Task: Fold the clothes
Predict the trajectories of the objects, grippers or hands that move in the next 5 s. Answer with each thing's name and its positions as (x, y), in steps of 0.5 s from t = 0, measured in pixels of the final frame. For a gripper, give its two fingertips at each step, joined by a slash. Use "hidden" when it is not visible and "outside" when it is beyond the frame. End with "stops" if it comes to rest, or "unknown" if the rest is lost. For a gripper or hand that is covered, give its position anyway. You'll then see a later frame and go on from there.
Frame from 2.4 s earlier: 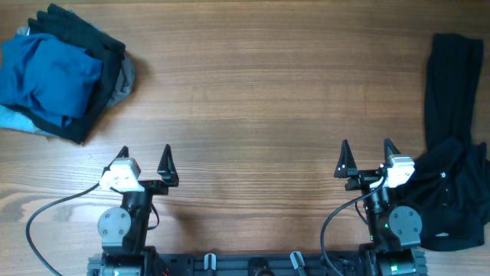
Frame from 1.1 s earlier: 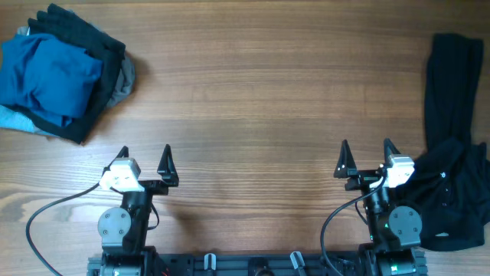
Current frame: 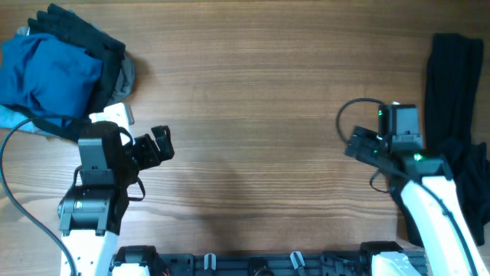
black polo shirt: (449, 161) (449, 161) (410, 144) (360, 123) (360, 123) (360, 123) (360, 123) (329, 107) (279, 81) (277, 81) (275, 80)
robot's left gripper: (128, 139)/(166, 129) (130, 142)/(168, 132) (130, 142)/(168, 132) (131, 134)/(168, 124) (161, 122)/(191, 111) (230, 121)/(254, 110) (258, 109)/(284, 101) (265, 100)/(265, 100) (191, 22)/(206, 9) (199, 136)/(228, 116) (255, 150)/(268, 143)
robot's right gripper: (356, 140)/(394, 154) (397, 165)/(420, 186) (380, 155)/(380, 156) (268, 97)/(286, 92) (336, 116)/(366, 128) (365, 136)/(396, 156) (364, 142)/(395, 162) stops

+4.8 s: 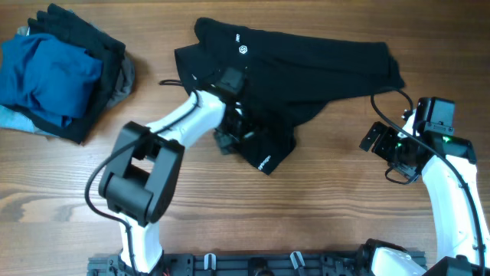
black polo shirt: (276, 81) (267, 84) (239, 101) (240, 100) (240, 100) (244, 97) (248, 94) (251, 94) (253, 94) stops
robot's left gripper: (239, 151)/(267, 137) (230, 151)/(230, 151) (167, 152)/(167, 152) (176, 150)/(176, 150) stops
robot's right gripper: (364, 141)/(395, 162) (366, 134)/(397, 154) (346, 131)/(367, 144) (331, 130)/(349, 140) (328, 131)/(346, 140) (336, 126)/(336, 127) (356, 45)/(374, 55) (344, 107)/(365, 118) (336, 122)/(337, 123) (367, 71)/(392, 85) (343, 129)/(358, 136)

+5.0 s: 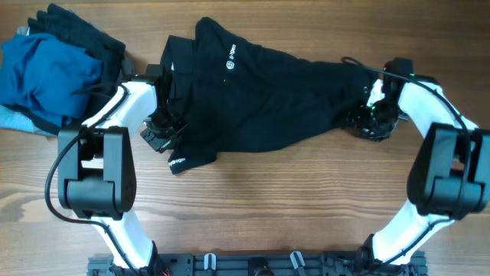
black polo shirt: (253, 97) (253, 97) (256, 100) (260, 104) (266, 101) (279, 94) (273, 94) (272, 62) (270, 65) (269, 111) (277, 111)
robot's left gripper: (176, 149)/(177, 149) (176, 149)/(177, 148) (176, 149)/(177, 148) (176, 149)/(177, 148) (172, 135)/(172, 135) (121, 72)/(121, 72) (115, 38)/(115, 38) outside (167, 107)/(167, 107) (177, 186)/(177, 186) (174, 155)/(174, 155)
robot's right gripper: (343, 129)/(358, 136) (331, 115)/(342, 120) (342, 142)/(343, 142) (346, 138)/(350, 139) (364, 115)/(365, 116) (425, 75)/(425, 75) (438, 36)/(439, 37) outside (407, 96)/(408, 96) (392, 169)/(392, 169) (400, 128)/(400, 128)

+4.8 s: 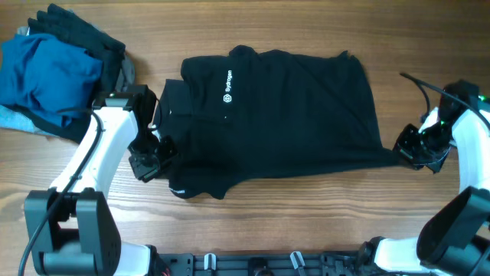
black polo shirt: (269, 120) (287, 99) (285, 96) (302, 19) (277, 70) (280, 104) (284, 105) (282, 98) stops
robot's left gripper: (173, 180)/(173, 180) (147, 85)/(147, 85) (126, 44)/(126, 44) outside (184, 111)/(184, 111) (186, 163)/(186, 163) (184, 149)/(185, 149) (193, 108)/(193, 108) (182, 116)/(202, 103) (174, 128)/(199, 114) (154, 116)/(178, 98)
robot's right gripper: (397, 163)/(397, 164) (444, 81)/(444, 81) (475, 30)/(475, 31) outside (406, 107)/(406, 107) (402, 165)/(403, 166) (404, 166)/(404, 167) (390, 127)/(390, 127) (387, 114)/(401, 123) (382, 131)/(399, 142) (383, 129)/(395, 137)

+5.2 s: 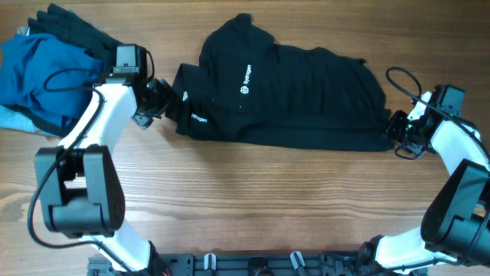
black polo shirt: (280, 97) (279, 98) (276, 107) (273, 123) stops
robot's left gripper: (154, 117)/(174, 100) (174, 119)/(175, 118) (159, 150)/(160, 150) (139, 147)/(152, 137) (203, 157)/(222, 150) (219, 163)/(239, 166) (226, 166)/(227, 166) (194, 130)/(231, 134) (203, 133)/(223, 131) (196, 135)/(213, 134) (201, 132)/(201, 132)
robot's right gripper: (382, 129)/(393, 137) (389, 140)/(389, 140) (399, 169)/(400, 170) (400, 156)/(407, 162) (394, 145)/(406, 156) stops

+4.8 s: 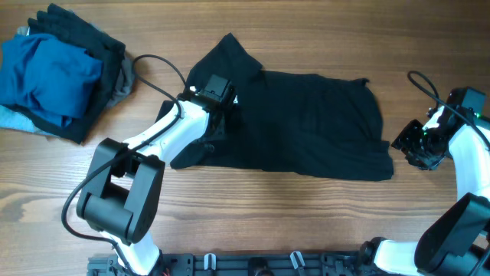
black polo shirt: (273, 120) (273, 120) (273, 120) (269, 124) (265, 127) (265, 127) (265, 127) (265, 127) (265, 131) (264, 140) (264, 143)
robot's left gripper: (204, 136)/(205, 136) (178, 103)/(202, 98) (171, 145)/(194, 137) (161, 169)/(186, 157) (152, 173)/(183, 157) (152, 173)/(183, 157) (152, 173)/(183, 157) (152, 174)/(183, 158) (147, 182)/(180, 166) (146, 192)/(178, 177) (155, 78)/(188, 65)
robot's right gripper: (393, 145)/(406, 156) (393, 145)/(406, 156) (393, 142)/(407, 154) (388, 145)/(402, 157) (375, 130)/(389, 139) (373, 139)/(383, 147) (386, 129)/(386, 129) (377, 134)/(387, 142) (375, 159)/(375, 159) (382, 174)/(383, 175) (375, 131)/(385, 139)

